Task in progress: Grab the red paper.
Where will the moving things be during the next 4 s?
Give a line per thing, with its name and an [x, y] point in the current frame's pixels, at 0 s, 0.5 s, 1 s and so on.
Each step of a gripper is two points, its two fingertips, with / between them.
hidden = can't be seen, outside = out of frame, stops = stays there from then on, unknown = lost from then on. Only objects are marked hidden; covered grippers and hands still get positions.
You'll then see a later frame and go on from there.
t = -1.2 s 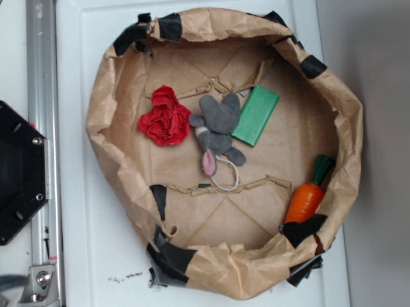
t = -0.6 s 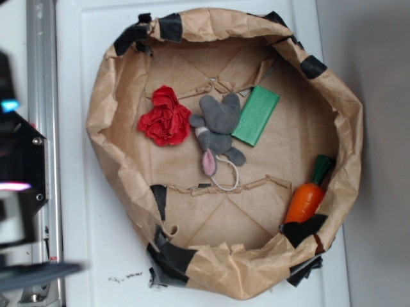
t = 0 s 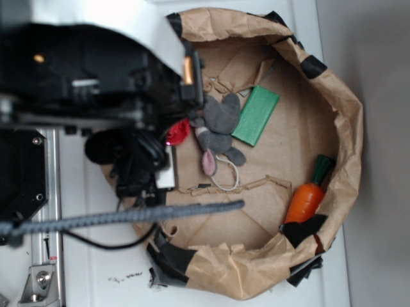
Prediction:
crumpled red paper: [165, 118] [165, 118] hidden [165, 118] [165, 118] hidden hidden [149, 136] [145, 139]
black robot gripper: [142, 70]/[142, 157] [152, 71]/[152, 155] [184, 72]/[184, 148] [185, 75]/[185, 142] [170, 86]/[167, 147] [163, 106]/[159, 150] [160, 120]/[157, 141] [151, 122]/[147, 146] [145, 124]/[141, 150]

